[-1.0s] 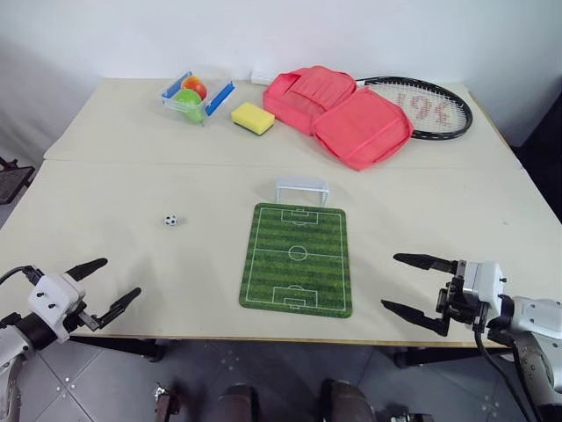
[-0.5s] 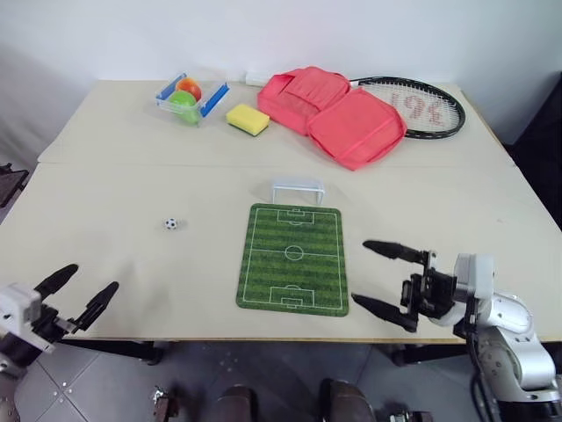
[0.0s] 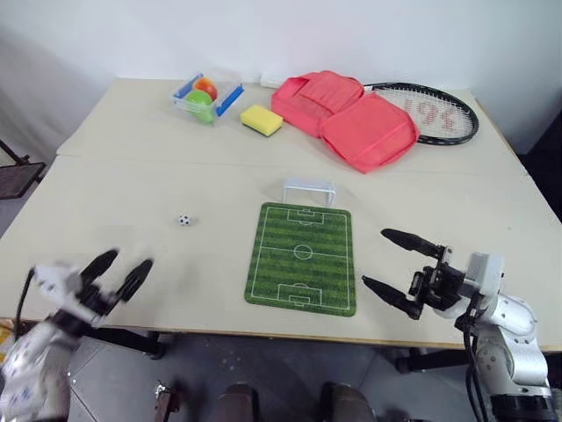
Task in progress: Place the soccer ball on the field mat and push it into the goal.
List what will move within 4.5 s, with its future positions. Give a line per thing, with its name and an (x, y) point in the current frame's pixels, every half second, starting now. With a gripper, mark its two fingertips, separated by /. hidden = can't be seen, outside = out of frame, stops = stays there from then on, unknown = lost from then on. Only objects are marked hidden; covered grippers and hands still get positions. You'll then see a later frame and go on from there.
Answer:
small black and white soccer ball: (184, 221) (174, 224) (177, 223) (278, 281) (287, 283) (296, 285) (303, 287) stops
left gripper: (118, 251)/(152, 260) (165, 213)/(195, 222) (179, 216)/(191, 221) (288, 275)/(288, 293) (294, 271)/(295, 294) (300, 268)/(302, 295) (295, 256)/(299, 288) (232, 312)/(233, 328) (295, 316)/(297, 324) (316, 290)/(318, 296)
right gripper: (381, 231)/(362, 278) (392, 244)/(371, 287) (395, 247)/(372, 290) (443, 286)/(430, 334) (436, 282)/(421, 329) (429, 278)/(413, 324) (422, 273)/(405, 318) (419, 272)/(407, 322) (427, 288)/(419, 341) (440, 300)/(425, 351)

